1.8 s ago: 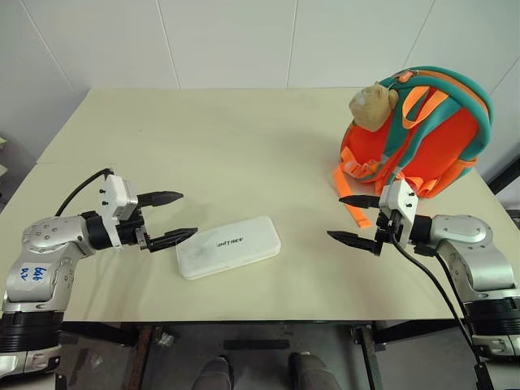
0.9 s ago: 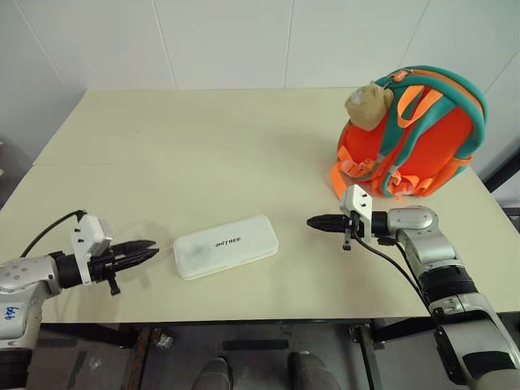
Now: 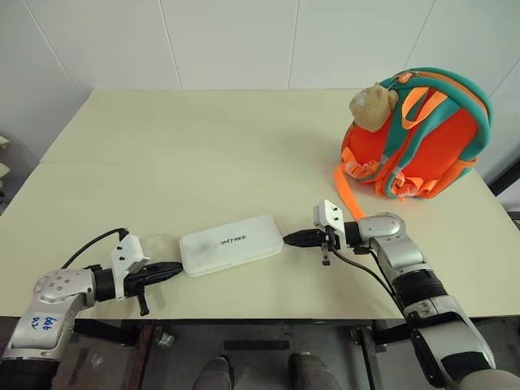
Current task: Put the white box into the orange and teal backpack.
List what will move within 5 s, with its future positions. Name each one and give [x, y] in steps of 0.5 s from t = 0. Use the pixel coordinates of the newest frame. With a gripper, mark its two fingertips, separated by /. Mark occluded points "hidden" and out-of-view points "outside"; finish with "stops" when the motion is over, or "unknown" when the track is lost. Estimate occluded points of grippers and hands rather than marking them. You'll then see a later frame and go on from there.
white box: [232, 245] [237, 241] [235, 240] [232, 241] [235, 242] [238, 243] [243, 240] [249, 237] [271, 239] [282, 241] [282, 241]
left gripper: [182, 265]/[183, 268] [190, 259]/[191, 262] [188, 258]/[189, 261] [185, 257]/[186, 260] [183, 256]/[184, 259] [181, 256]/[182, 258] [188, 249]/[189, 252] [199, 241]/[200, 244] [221, 242]/[221, 244] [218, 240]/[222, 249] [202, 233]/[213, 248]
right gripper: [284, 238]/[283, 240] [285, 241]/[284, 243] [282, 231]/[282, 233] [279, 224]/[279, 226] [287, 232]/[287, 233] [294, 239]/[294, 241] [296, 239]/[296, 241] [300, 240]/[300, 242] [322, 244]/[321, 246] [344, 238]/[340, 250] [352, 229]/[345, 257]

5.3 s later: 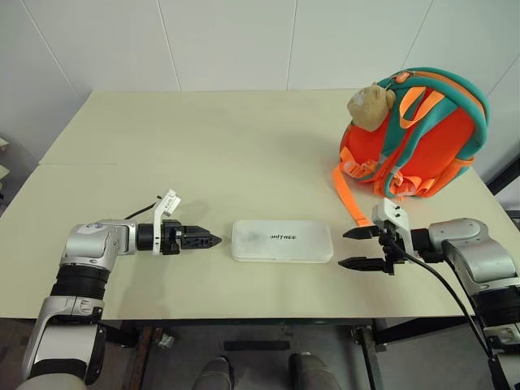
white box: [282, 241] [276, 241] [270, 242] [273, 241] [253, 227] [246, 228] [234, 220] [208, 209] [180, 191] [164, 170] [161, 180]
orange and teal backpack: [415, 133] [415, 133] [415, 133] [415, 133] [415, 133] [410, 131] [405, 129] [344, 149] [312, 178] [310, 193] [313, 194]
beige plush zipper charm: [371, 107] [371, 107] [371, 107] [371, 107] [371, 107] [365, 105] [357, 100] [285, 121] [264, 167] [269, 185] [271, 187]
left gripper: [210, 233]/[222, 240] [230, 233]/[245, 230] [242, 236]/[253, 233] [248, 241]/[255, 238] [232, 229]/[237, 226] [226, 232]/[230, 228] [216, 227]/[220, 223] [193, 216]/[195, 212] [166, 202]/[167, 196] [146, 189]/[147, 181] [143, 200]/[143, 193]
right gripper: [342, 235]/[338, 262] [324, 238]/[319, 267] [318, 237]/[313, 267] [321, 241]/[314, 271] [408, 194]/[385, 217] [362, 163]/[356, 165] [361, 141]/[355, 141] [296, 149]/[290, 145] [295, 194]/[290, 194] [300, 221]/[295, 223] [301, 223]/[296, 226]

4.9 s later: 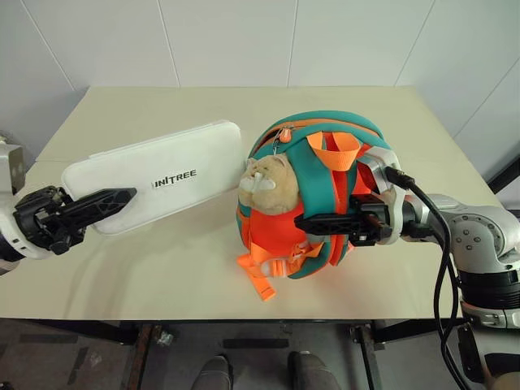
white box: [154, 177] [189, 193] hidden hidden hidden hidden hidden hidden hidden hidden hidden
orange and teal backpack: [311, 193] [319, 200] [319, 201] [319, 202] [318, 203] [315, 203] [313, 203] [313, 202] [310, 202] [301, 203] [299, 201]
beige plush zipper charm: [270, 184] [278, 197] [275, 199] [272, 202] [270, 206] [266, 205] [262, 204] [262, 200] [258, 195] [214, 229] [208, 243]
left gripper: [136, 198]/[137, 191] [167, 208]/[167, 202] [214, 199]/[215, 205] [262, 189]/[263, 208] [277, 180]/[279, 212] [234, 197]/[234, 234] [252, 190]/[255, 234] [255, 175]/[262, 221] [246, 187]/[252, 202] [204, 223]/[208, 234] [195, 238]/[200, 251]
right gripper: [299, 220]/[294, 223] [310, 235]/[305, 237] [305, 237]/[301, 240] [301, 240]/[297, 243] [299, 242]/[294, 245] [298, 239]/[293, 242] [294, 238]/[289, 241] [294, 237]/[289, 241] [292, 236]/[288, 239] [292, 240]/[288, 244] [300, 232]/[295, 235]

